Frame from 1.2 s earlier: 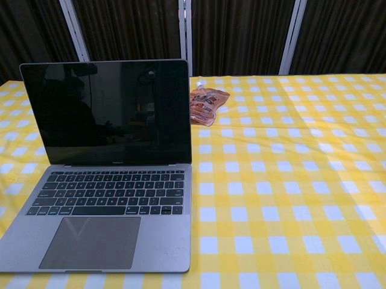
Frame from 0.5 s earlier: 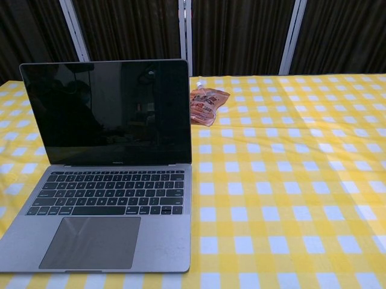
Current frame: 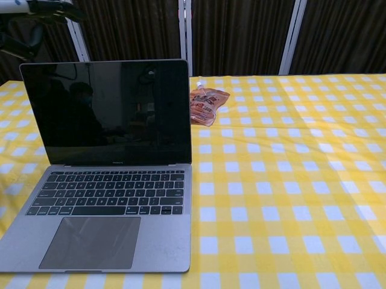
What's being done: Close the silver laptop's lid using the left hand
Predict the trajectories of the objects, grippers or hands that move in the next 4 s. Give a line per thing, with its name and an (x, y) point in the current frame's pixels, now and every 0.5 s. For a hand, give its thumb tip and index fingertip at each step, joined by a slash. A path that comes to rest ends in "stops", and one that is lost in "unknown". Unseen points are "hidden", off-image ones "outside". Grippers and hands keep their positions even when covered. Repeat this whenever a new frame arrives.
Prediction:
silver laptop: (106, 167) (106, 167) (101, 170) (99, 179) (99, 199) (99, 220) stops
left robot hand: (40, 28)/(86, 17) (79, 49)/(119, 52) (65, 52)/(109, 58) (48, 62)/(104, 67) (35, 90)/(101, 94) (43, 149)/(106, 150) (60, 190)/(116, 191) (64, 206)/(118, 207) (45, 161)/(90, 133)

